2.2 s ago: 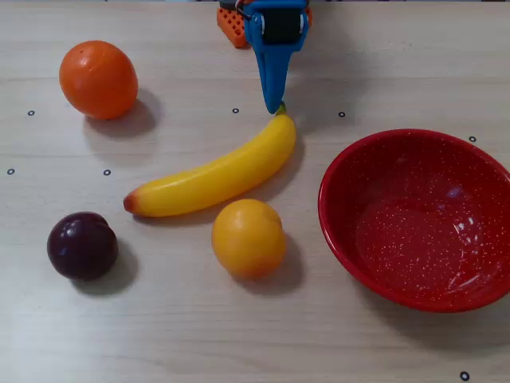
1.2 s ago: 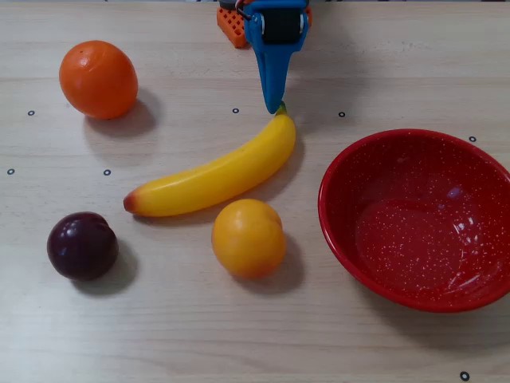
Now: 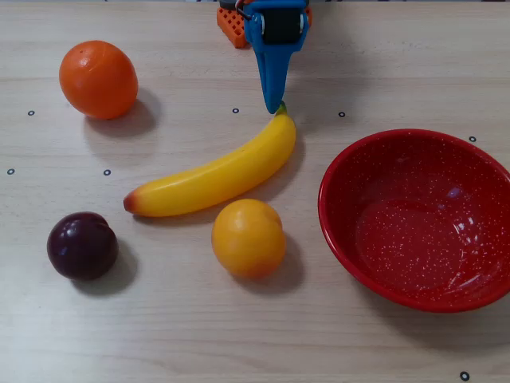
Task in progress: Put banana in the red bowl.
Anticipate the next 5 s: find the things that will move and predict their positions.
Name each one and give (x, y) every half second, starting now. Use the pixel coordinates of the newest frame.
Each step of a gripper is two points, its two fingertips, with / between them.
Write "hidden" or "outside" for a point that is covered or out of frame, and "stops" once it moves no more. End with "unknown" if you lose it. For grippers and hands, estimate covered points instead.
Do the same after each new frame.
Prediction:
blue robot gripper: (271, 111)/(273, 113) (261, 103)/(264, 105) (242, 65)/(247, 67) (222, 67)/(249, 79) (206, 96)/(257, 122) (206, 124)/(262, 156) (209, 140)/(266, 176) (211, 149)/(266, 186) (214, 158)/(267, 197) (218, 161)/(258, 198) (218, 160)/(251, 195)

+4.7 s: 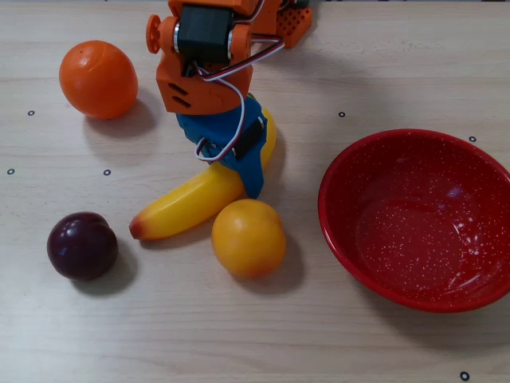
yellow banana: (218, 180) (215, 176) (209, 158) (206, 106) (273, 108) (345, 118) (400, 163) (414, 191) (411, 193) (440, 214) (431, 230)
blue robot gripper: (220, 162)/(253, 197) (216, 159)/(250, 194) (208, 144)/(242, 178) (204, 94)/(243, 129) (266, 93)/(317, 131) (331, 101)/(393, 138) (381, 154)/(448, 181) (395, 186)/(461, 204) (392, 186)/(455, 198) (394, 191)/(476, 198) (402, 191)/(418, 191)

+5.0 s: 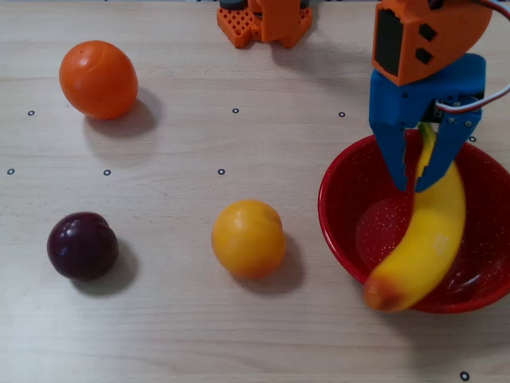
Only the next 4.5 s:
yellow banana: (431, 230) (427, 227) (423, 224) (419, 221) (418, 222) (418, 223) (419, 222) (422, 221) stops
blue robot gripper: (402, 191)/(418, 191) (361, 139)/(372, 139) (319, 87)/(326, 88) (283, 50)/(288, 51) (274, 70)/(277, 72) (264, 91)/(266, 92) (258, 105)/(260, 106) stops

